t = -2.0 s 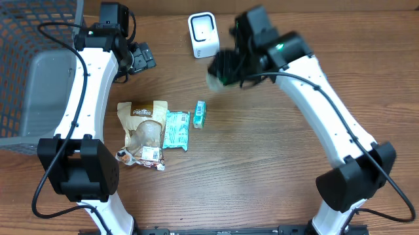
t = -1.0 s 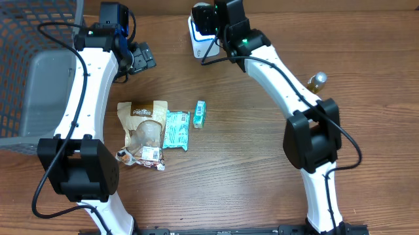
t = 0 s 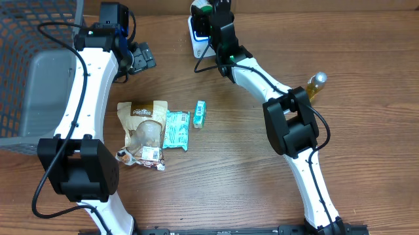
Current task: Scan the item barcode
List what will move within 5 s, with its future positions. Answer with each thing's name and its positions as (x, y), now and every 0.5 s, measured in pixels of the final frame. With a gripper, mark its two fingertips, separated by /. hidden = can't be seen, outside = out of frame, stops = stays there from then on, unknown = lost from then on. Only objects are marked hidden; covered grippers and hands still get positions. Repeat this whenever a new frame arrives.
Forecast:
jar with green lid: (203, 9) (204, 7) (213, 16) (233, 57) (253, 99) (257, 107) (257, 107) (259, 108) (267, 111) (276, 113) (285, 114)
robot's right gripper: (197, 9)/(214, 9) outside (213, 17)/(233, 16) (238, 80)/(257, 81) (248, 103)/(267, 104) (244, 93)/(273, 95) (235, 82)/(235, 82) (239, 96)/(239, 96) (257, 109)/(257, 109) (260, 110)/(262, 111) (268, 111)/(270, 111)

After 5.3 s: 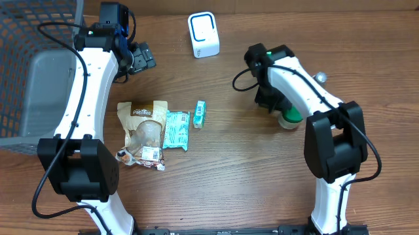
robot's right gripper: (278, 108)/(281, 109) (279, 129)/(282, 129) (278, 124)/(282, 123) (280, 119)/(284, 118) (283, 117)/(284, 116) (267, 107)/(295, 105) (282, 102)/(315, 104) (283, 109)/(311, 110) (283, 112)/(304, 114) (275, 118)/(305, 126) (273, 107)/(305, 112)

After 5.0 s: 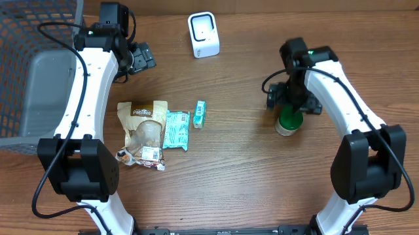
robot's right gripper: (273, 107)/(305, 112) (233, 97)/(263, 102) (195, 85)/(224, 90) (184, 91)/(213, 95) (185, 89)/(214, 92) (189, 86)/(218, 89) (189, 86)/(218, 89) (188, 85)/(218, 88) (189, 95)/(217, 98) (189, 95)/(216, 100) (186, 101)/(210, 104)

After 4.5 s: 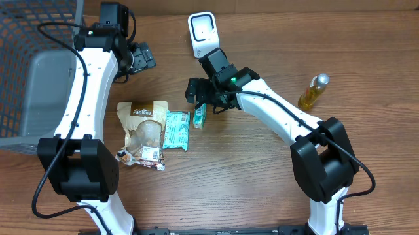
small teal tissue pack: (200, 114) (200, 114) (200, 114) (200, 114) (201, 114) (203, 115) (218, 112) (227, 110) (227, 110) (221, 109) (214, 108)
robot's right gripper: (189, 95)/(216, 100) (186, 101)/(210, 104) (186, 110)/(207, 112) (196, 114)/(204, 115) (199, 112)/(206, 113) (202, 113)/(206, 114) (217, 110)/(221, 110) (222, 107)/(234, 108) (216, 107)/(238, 109) (205, 109)/(228, 112) (203, 109)/(226, 112)

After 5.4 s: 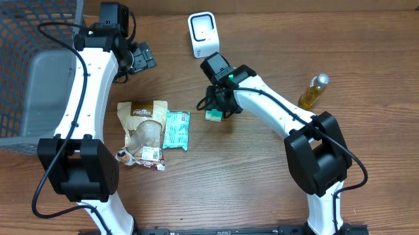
robot's right gripper: (213, 104)/(229, 106) (222, 102)/(229, 103) (220, 102)/(227, 104) (220, 106)/(228, 108) (220, 105)/(226, 107) (218, 109)/(223, 110) (218, 110)/(226, 113) (217, 110)/(227, 113) (218, 110)/(225, 112) (220, 112)/(220, 112) (214, 117)/(214, 117)

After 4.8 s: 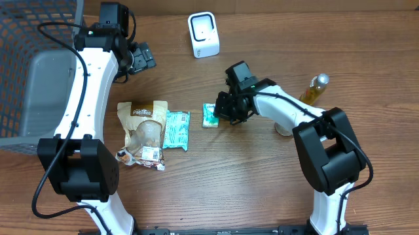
small teal tissue pack: (211, 116) (210, 117) (210, 119) (213, 118) (222, 116) (224, 115) (223, 115) (223, 115) (223, 115) (223, 116) (214, 112)
robot's right gripper: (217, 115)/(217, 115) (204, 118)/(204, 118) (207, 116)/(207, 116) (228, 114)/(228, 114) (228, 114)/(240, 119) (224, 116)/(233, 119) (223, 116)/(232, 119) (225, 113)/(234, 116) (225, 114)/(233, 116) (228, 117)/(229, 117) (214, 112)/(214, 112)

